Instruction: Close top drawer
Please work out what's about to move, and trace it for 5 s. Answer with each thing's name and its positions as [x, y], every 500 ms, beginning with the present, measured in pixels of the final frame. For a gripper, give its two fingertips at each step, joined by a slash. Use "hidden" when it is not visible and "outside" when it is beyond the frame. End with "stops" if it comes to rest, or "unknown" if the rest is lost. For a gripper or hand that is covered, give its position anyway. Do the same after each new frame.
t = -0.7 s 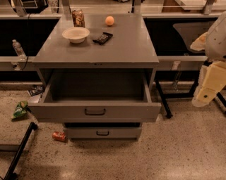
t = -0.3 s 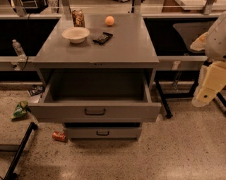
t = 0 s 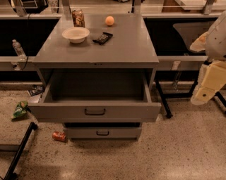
grey top drawer: [96, 96] [96, 96] [96, 96] [96, 96] [96, 96] [96, 96] [96, 94] [96, 92] [97, 88] [97, 85] [97, 84]
robot gripper with yellow fingers: [191, 48]/[195, 103] [175, 75]/[175, 99] [157, 96]/[157, 105] [144, 108]/[144, 111] [137, 115]/[137, 117] [129, 120]/[129, 123] [125, 116]/[125, 118] [121, 110]/[121, 113] [119, 103]/[119, 105] [119, 96]/[119, 98] [119, 94]/[119, 96]

